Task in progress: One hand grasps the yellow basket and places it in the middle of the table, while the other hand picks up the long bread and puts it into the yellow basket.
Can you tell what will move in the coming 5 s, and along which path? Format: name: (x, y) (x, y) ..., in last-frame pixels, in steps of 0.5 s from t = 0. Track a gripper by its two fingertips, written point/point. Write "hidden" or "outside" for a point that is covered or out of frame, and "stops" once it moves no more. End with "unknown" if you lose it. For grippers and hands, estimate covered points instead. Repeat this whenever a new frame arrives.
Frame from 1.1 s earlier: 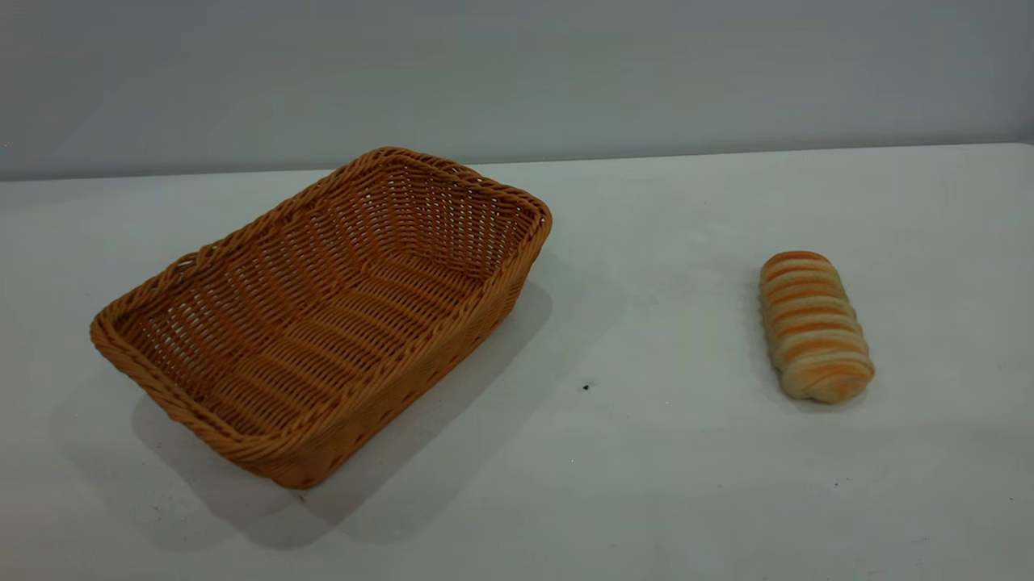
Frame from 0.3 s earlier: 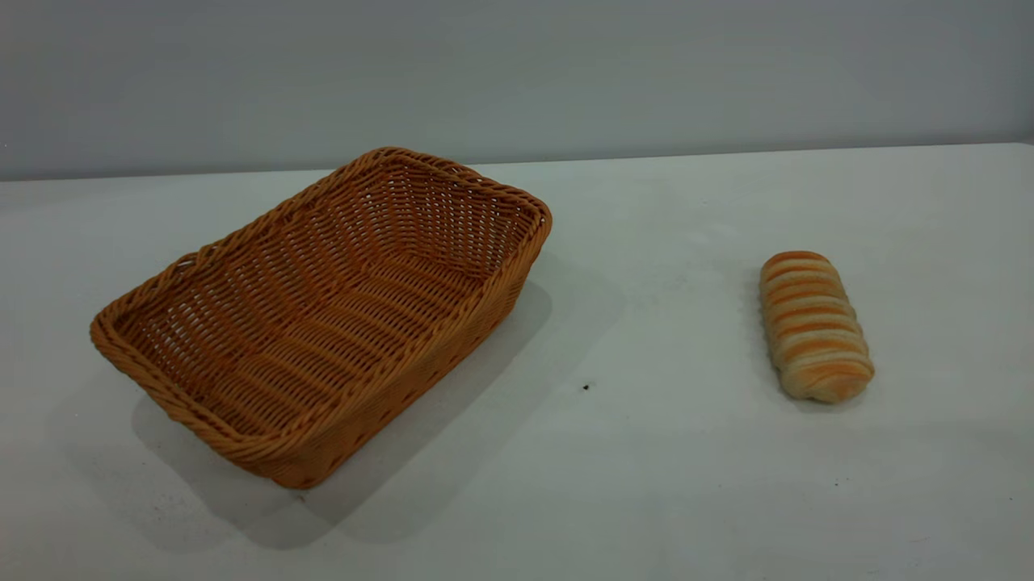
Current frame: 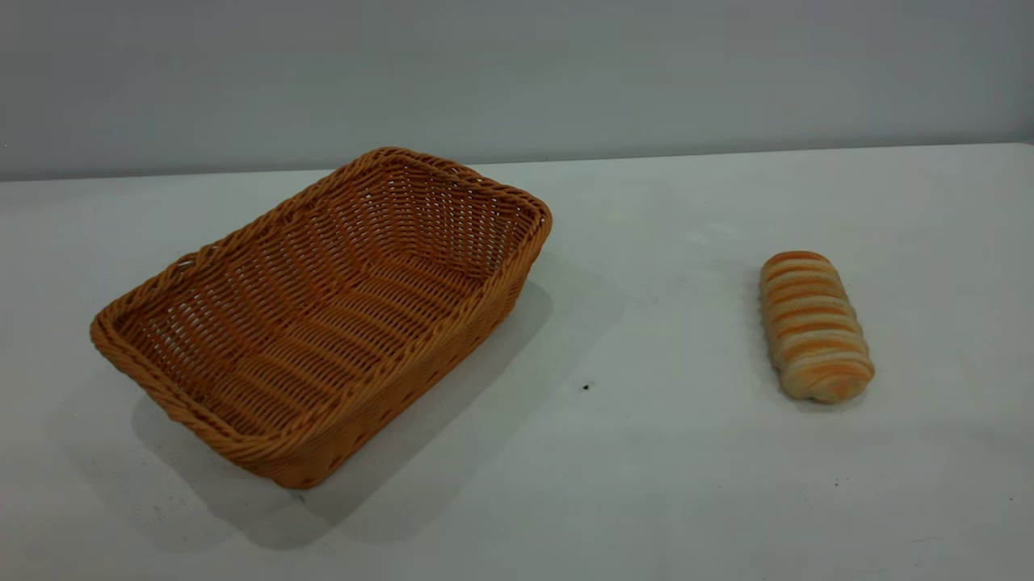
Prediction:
yellow-brown wicker basket: (326, 316) (326, 316) (326, 316) (331, 320) (336, 324) (353, 325) (424, 313) (464, 313) (494, 318) stops
long striped bread: (816, 326) (816, 326) (816, 326) (816, 326) (816, 326) (816, 326) (816, 326) (816, 326) (816, 326) (838, 262) (625, 216)
robot's left gripper: outside outside outside (11, 369)/(103, 315) (144, 443)/(215, 389) (184, 438)/(195, 428) (251, 320)/(263, 316) (334, 328)/(345, 326) (272, 341)/(340, 334) (133, 53)/(209, 49) outside
robot's right gripper: outside outside outside (809, 22)/(873, 29) (739, 108)/(799, 108) (744, 106)/(805, 106) (789, 131)/(852, 126) (821, 233)/(877, 236) (801, 322)/(846, 324) (834, 258)/(839, 258) (610, 209)/(617, 208)

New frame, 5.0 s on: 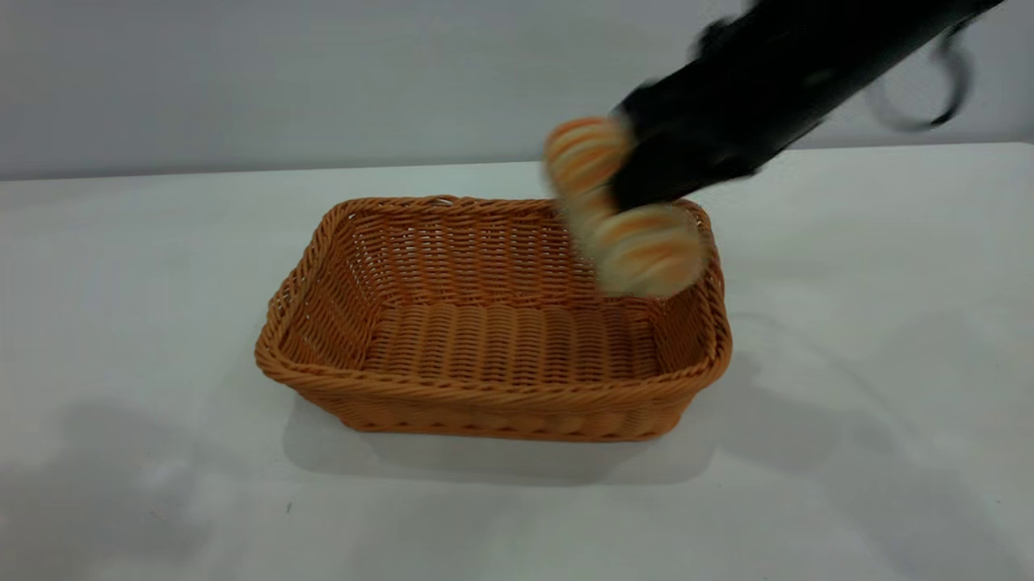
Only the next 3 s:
long striped bread: (624, 208) (644, 311) (646, 323) stops
robot's right gripper: (630, 201)/(635, 200) (517, 209)/(573, 209) outside outside outside outside outside

